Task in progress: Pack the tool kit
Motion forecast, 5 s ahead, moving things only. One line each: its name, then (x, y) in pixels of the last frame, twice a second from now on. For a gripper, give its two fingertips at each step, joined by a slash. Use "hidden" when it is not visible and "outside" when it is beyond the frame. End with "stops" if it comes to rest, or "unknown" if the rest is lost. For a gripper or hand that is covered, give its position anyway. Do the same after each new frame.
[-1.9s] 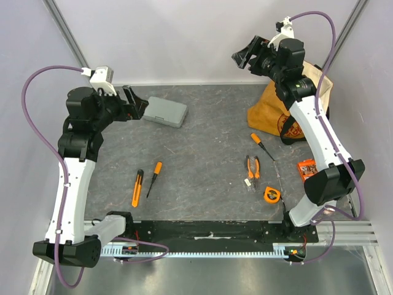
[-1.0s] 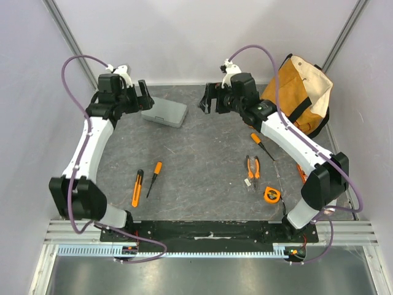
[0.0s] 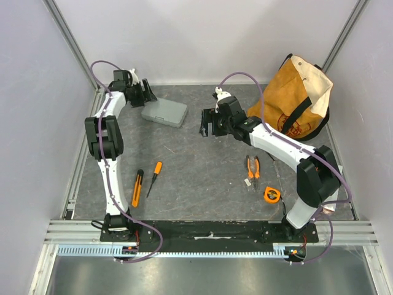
grey plastic tool case: (165, 112) (172, 120) (196, 143) (198, 146) (199, 146) (201, 146) (197, 145) (193, 144) stops
robot's left gripper: (145, 104)/(156, 100) (153, 119)/(160, 115) (172, 140)/(180, 136) (166, 112)/(178, 111) (185, 127)/(194, 126) (186, 136)/(194, 136) (180, 146)/(189, 145) (174, 144)/(184, 143) (175, 141)/(186, 138) (177, 144)/(185, 142) (178, 143)/(184, 142)
robot's right gripper: (200, 131)/(217, 129) (199, 133)/(214, 132) (200, 136)/(213, 136) (208, 139)/(221, 140) (207, 167)/(212, 165) (213, 162)/(217, 160) (212, 149)/(218, 148) (212, 144)/(221, 144) (208, 142)/(216, 143) (206, 144)/(213, 145) (205, 141)/(211, 141)

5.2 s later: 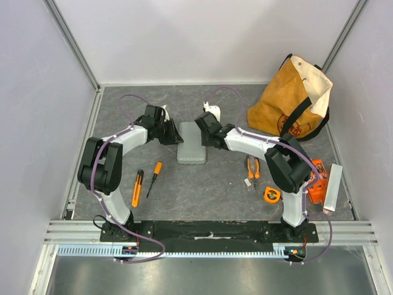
grey plastic tool case: (192, 143) (196, 144) (198, 144) (198, 144) (198, 144) (198, 144) (198, 144) (198, 144) (198, 144) (198, 144) (202, 142)
robot's right gripper: (205, 141)/(210, 141) (211, 140)/(211, 140) (232, 148)/(232, 148) (219, 137)/(226, 136) (212, 139)/(220, 139) (212, 139)/(216, 139) (211, 138)/(220, 138) (215, 139)/(222, 139) (213, 140)/(217, 140) (213, 141)/(213, 141) (217, 135)/(217, 135)

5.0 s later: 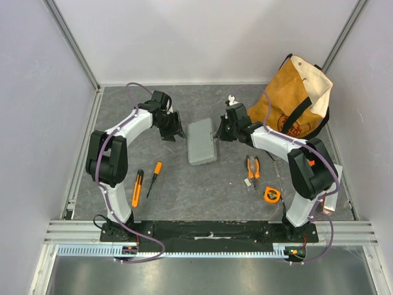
orange-handled screwdriver: (154, 179) (154, 179) (154, 179) (154, 179) (154, 179) (154, 179) (154, 179) (158, 178) (173, 161) (186, 146) (188, 143)
robot's left gripper: (176, 140)/(185, 137) (193, 130)/(202, 127) (193, 132)/(203, 129) (181, 139)/(190, 137) (157, 143)/(170, 138) (141, 150)/(155, 145) (152, 167)/(161, 165) (156, 170)/(160, 170) (164, 137)/(165, 137) (189, 137)/(189, 137) (189, 134)/(190, 133)
robot's right gripper: (216, 136)/(216, 136) (215, 134)/(215, 134) (215, 131)/(215, 131) (226, 135)/(226, 135) (224, 142)/(230, 142) (221, 134)/(234, 135) (219, 133)/(232, 134) (220, 133)/(233, 134) (221, 133)/(234, 134) (223, 135)/(236, 137) (223, 135)/(236, 137)

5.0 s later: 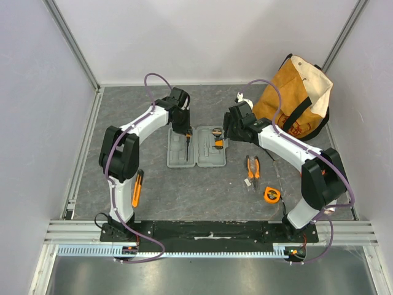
robot's right gripper: (223, 135)/(236, 137) (223, 135)/(236, 137) (223, 135)/(236, 137) (220, 135)/(232, 137) (194, 151)/(199, 150) (187, 156)/(188, 156) (188, 161)/(188, 161) (186, 159)/(187, 159) (188, 158)/(188, 158) (188, 159)/(188, 159) (185, 153)/(188, 153)

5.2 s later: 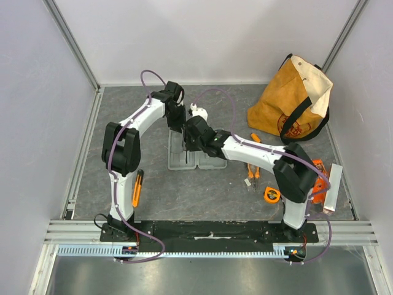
orange-handled screwdriver: (262, 146) (262, 146) (262, 146) (263, 146) (264, 145) (265, 142) (263, 140) hidden hidden hidden (192, 142)
robot's left gripper: (182, 132)/(186, 131) (174, 120)/(178, 119) (159, 124)/(169, 122) (158, 122)/(168, 120) (156, 122)/(166, 119) (155, 122)/(166, 119) (155, 122)/(166, 119) (155, 122)/(166, 119) (158, 122)/(168, 120) (164, 126)/(174, 124) (170, 131)/(179, 129)
robot's right gripper: (183, 144)/(191, 143) (236, 132)/(252, 134) (255, 131)/(267, 140) (258, 135)/(263, 149) (256, 133)/(257, 145) (254, 138)/(254, 142) (251, 138)/(252, 141) (259, 138)/(260, 141) (235, 133)/(238, 136) (204, 150)/(207, 151) (192, 154)/(195, 154)

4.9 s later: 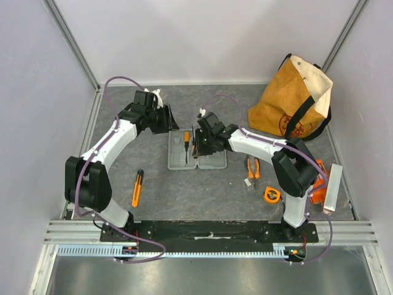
orange-handled screwdriver: (194, 142) (193, 144) (195, 147) (197, 149) (200, 149) (200, 149) (199, 149) stops
robot's left gripper: (169, 130)/(178, 128) (174, 132)/(181, 130) (181, 131)/(187, 130) (189, 134)/(193, 133) (189, 134)/(194, 133) (195, 134)/(196, 134) (196, 136)/(198, 136) (198, 135)/(198, 135) (198, 138)/(198, 138) (196, 137)/(201, 136) (189, 139)/(194, 138)
robot's right gripper: (194, 154)/(197, 154) (192, 158)/(195, 158) (192, 158)/(195, 159) (195, 160)/(200, 160) (200, 154)/(205, 155) (204, 155)/(204, 155) (202, 154)/(203, 154) (202, 154)/(204, 154) (203, 154)/(205, 153) (203, 152)/(206, 152) (206, 143)/(207, 143)

